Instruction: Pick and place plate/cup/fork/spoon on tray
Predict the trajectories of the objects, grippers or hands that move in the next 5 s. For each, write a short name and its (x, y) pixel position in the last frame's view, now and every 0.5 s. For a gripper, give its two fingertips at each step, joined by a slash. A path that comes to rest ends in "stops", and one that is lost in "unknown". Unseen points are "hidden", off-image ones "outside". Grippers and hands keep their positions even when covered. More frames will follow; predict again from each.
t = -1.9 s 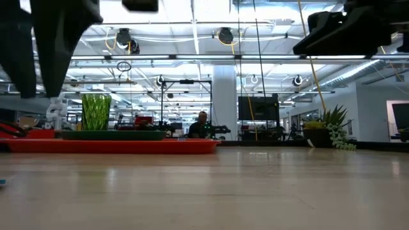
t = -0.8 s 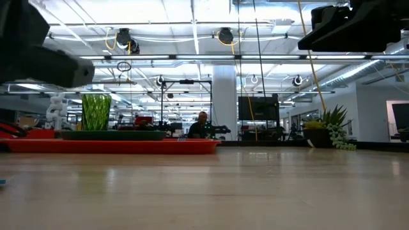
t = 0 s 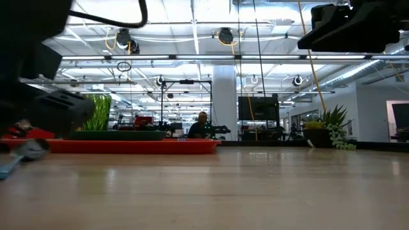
metal spoon with blue handle: (23, 158) (31, 157) (31, 157) (42, 151) (71, 136) (99, 121) (143, 105) (189, 92) (198, 97) (208, 103) (207, 113)
robot's left gripper: outside (30, 131)/(43, 134) (42, 141)/(57, 143) (25, 158)/(54, 163) (51, 165)/(53, 165) (82, 134)/(83, 135) (157, 98)/(158, 98) (197, 93)/(198, 93) (215, 93)/(216, 93) (211, 100)/(212, 99) (207, 115)/(209, 115)
robot's right gripper: (313, 45)/(301, 43) (311, 45)/(300, 44) (311, 46)/(300, 44) (309, 47)/(298, 44) (305, 48)/(296, 45) stops

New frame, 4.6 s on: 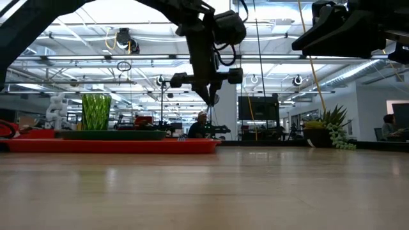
metal spoon with blue handle: (210, 104) (206, 115) (202, 126) (199, 136) (199, 141) stops
robot's left gripper: (210, 104)/(212, 104) (206, 119)/(208, 119) (201, 125)/(202, 125) (199, 136)/(200, 136) (197, 145)/(199, 145) (196, 145)/(198, 145) (194, 143)/(196, 144) (194, 143)/(196, 143) (191, 130)/(201, 131) (206, 122)/(217, 122) (200, 135)/(204, 135)

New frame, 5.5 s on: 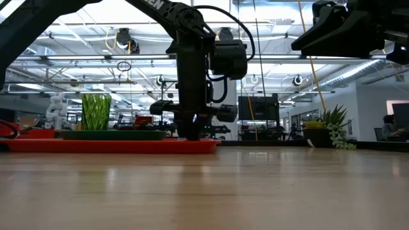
robot's left gripper: (194, 144)/(195, 145) (191, 148)/(192, 148) (190, 147)/(192, 147) (198, 111)/(200, 111) (201, 59)/(202, 59) (196, 26)/(197, 26) (195, 26)/(196, 26) (206, 24)/(207, 23) (157, 25)/(156, 24) (144, 28)/(143, 27) (151, 29)/(151, 28)
robot's right gripper: (303, 49)/(294, 45) (303, 49)/(294, 45) (303, 49)/(294, 45) (303, 50)/(295, 46) (303, 47)/(295, 46) (298, 27)/(297, 27) outside (336, 1)/(335, 1) (350, 19)/(350, 19) (347, 13)/(346, 13) (335, 5)/(335, 5)

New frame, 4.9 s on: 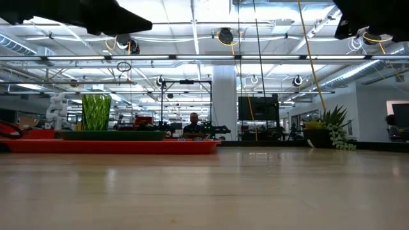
robot's left gripper: (152, 25)/(152, 25) (149, 29)/(149, 29) (149, 28)/(149, 28) (150, 28)/(149, 27) (150, 28)/(149, 27) (150, 27)/(150, 26) (150, 27)/(150, 26) (150, 25)/(150, 25) (150, 25)/(150, 25) (143, 33)/(142, 33) (124, 43)/(124, 42)
robot's right gripper: outside (326, 28)/(326, 29) (334, 29)/(334, 30) (332, 36)/(332, 36) (343, 30)/(343, 30) (328, 57)/(327, 57) (332, 58)/(331, 58) (330, 59)/(330, 59) (321, 64)/(321, 64) stops

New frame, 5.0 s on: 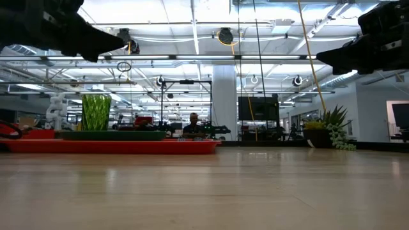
robot's left gripper: (125, 42)/(124, 41) (120, 57)/(119, 57) (121, 72)/(120, 71) (125, 78)/(124, 77) (127, 76)/(126, 75) (124, 61)/(124, 60) (115, 48)/(115, 47) (106, 46)/(105, 45) (98, 53)/(97, 53) (93, 51)/(91, 50) (94, 53)/(93, 52)

